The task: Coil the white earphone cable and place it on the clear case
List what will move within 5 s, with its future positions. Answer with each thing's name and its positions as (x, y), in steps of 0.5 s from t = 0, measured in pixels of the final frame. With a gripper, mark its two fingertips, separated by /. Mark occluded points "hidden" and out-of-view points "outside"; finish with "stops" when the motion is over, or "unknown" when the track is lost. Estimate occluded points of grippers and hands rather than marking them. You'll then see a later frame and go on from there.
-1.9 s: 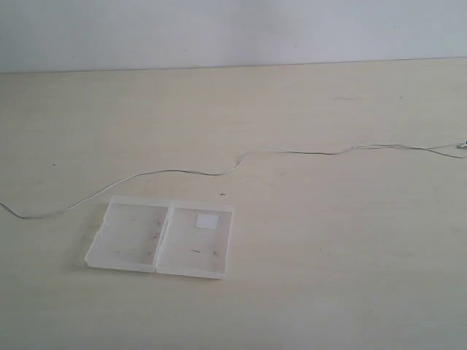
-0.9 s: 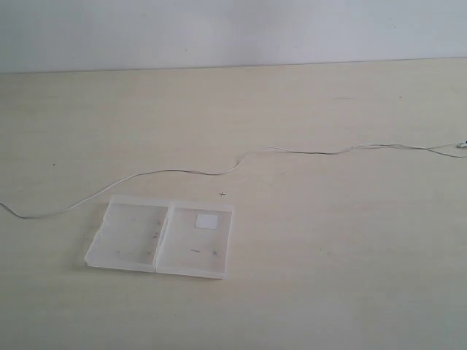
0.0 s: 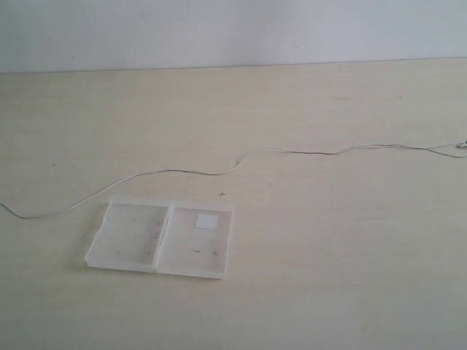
robot's right gripper: outside outside outside (437, 46)/(438, 45) (348, 53)/(348, 53) (291, 93)/(298, 83) (284, 105)/(291, 84) (285, 130)/(285, 107) (270, 154)/(268, 133) (265, 162)/(263, 141) (265, 161)/(263, 140)

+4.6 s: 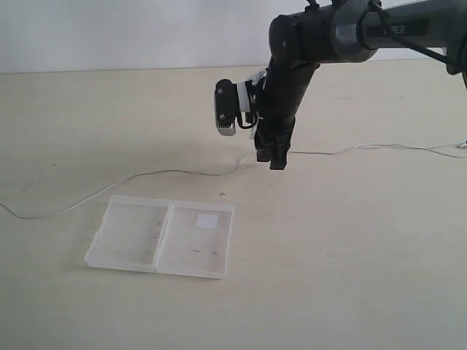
white earphone cable: (239, 163) (239, 163) (239, 163) (239, 163) (239, 164) (241, 161) (253, 146) (273, 128) (285, 119) (271, 114) (262, 119)
robot's right gripper: (264, 160)/(262, 139) (264, 160)/(262, 139) (264, 158)/(263, 145) (262, 161)/(261, 148) (258, 163)/(257, 150) (257, 160)/(257, 159) (240, 88)/(240, 87) outside outside outside outside

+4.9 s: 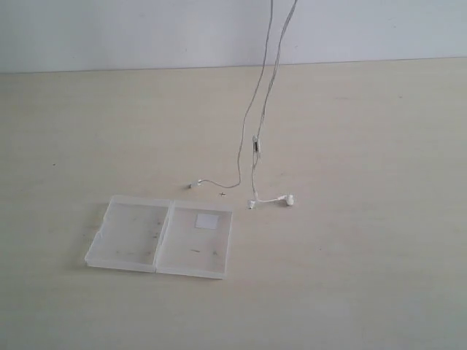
white earphone cable: (259, 120) (274, 113) (279, 117) (277, 124) (271, 113) (270, 106) (273, 113) (275, 118) (272, 119) stops
robot's left gripper: outside outside outside outside outside outside outside (63, 40)/(67, 42) (117, 36)/(159, 48) (145, 18)/(187, 24) (158, 21)/(203, 29)

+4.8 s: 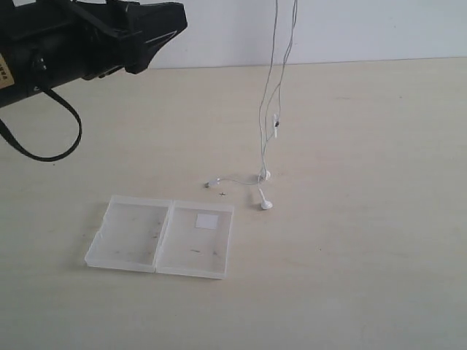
white earphone cable: (266, 120) (274, 122) (279, 122) (280, 122) (280, 122) (280, 122) (279, 122) (278, 120) (280, 120) (284, 115) (284, 116)
robot's left gripper: (142, 9)/(186, 13) (194, 45)/(241, 67) (251, 36)/(306, 67) (267, 52)/(319, 73) (276, 36)/(328, 56) (277, 40)/(328, 62) (276, 41)/(327, 63) (276, 43)/(327, 65) (267, 39)/(320, 62) (265, 32)/(321, 53) (258, 40)/(316, 65)

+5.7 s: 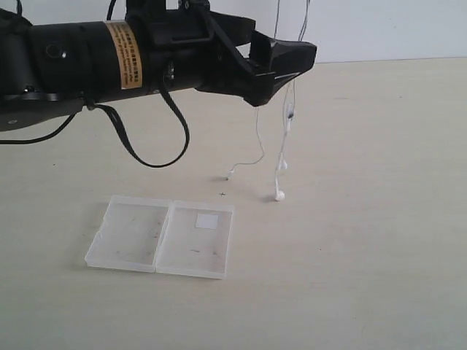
white earphone cable: (283, 117) (298, 122) (309, 128) (309, 132) (300, 134) (297, 133) (304, 129) (316, 118) (327, 107) (332, 116) (299, 126)
robot's left gripper: (256, 27)/(315, 55) outside/(318, 6) (296, 8)/(361, 57) (293, 43)/(352, 88) (303, 32)/(362, 73) (310, 59)/(347, 86) (324, 73)/(335, 83) (329, 64)/(330, 65) (319, 47)/(321, 48) (312, 34)/(313, 35) (310, 21)/(312, 22)
robot's right gripper: outside outside outside outside outside outside outside outside outside outside (346, 194)/(346, 193)

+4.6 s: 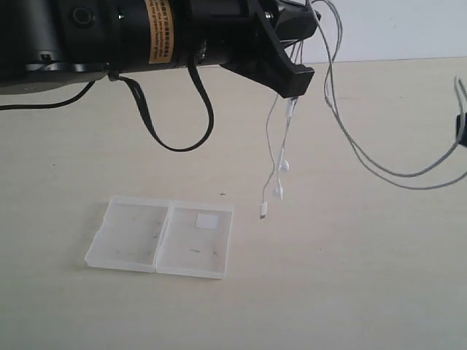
white earphone cable: (332, 120) (290, 128) (289, 124) (295, 125) (301, 127) (285, 112) (272, 102) (273, 113) (269, 116) (260, 108) (260, 113)
robot's left gripper: (314, 22)/(316, 23) (310, 21)/(312, 22) (310, 23)/(312, 24) outside outside outside outside/(307, 0) outside/(307, 1) (302, 8)/(304, 9) (281, 15)/(282, 17) (284, 16)/(285, 17)
robot's right gripper: (455, 128)/(456, 127) (327, 196)/(328, 196) (280, 210)/(311, 188) (336, 206)/(393, 163) (347, 239)/(410, 179) (336, 263)/(394, 197) (334, 249)/(394, 192) (359, 225)/(424, 186) (307, 114)/(375, 79) (254, 120)/(319, 102) (244, 129)/(311, 104)

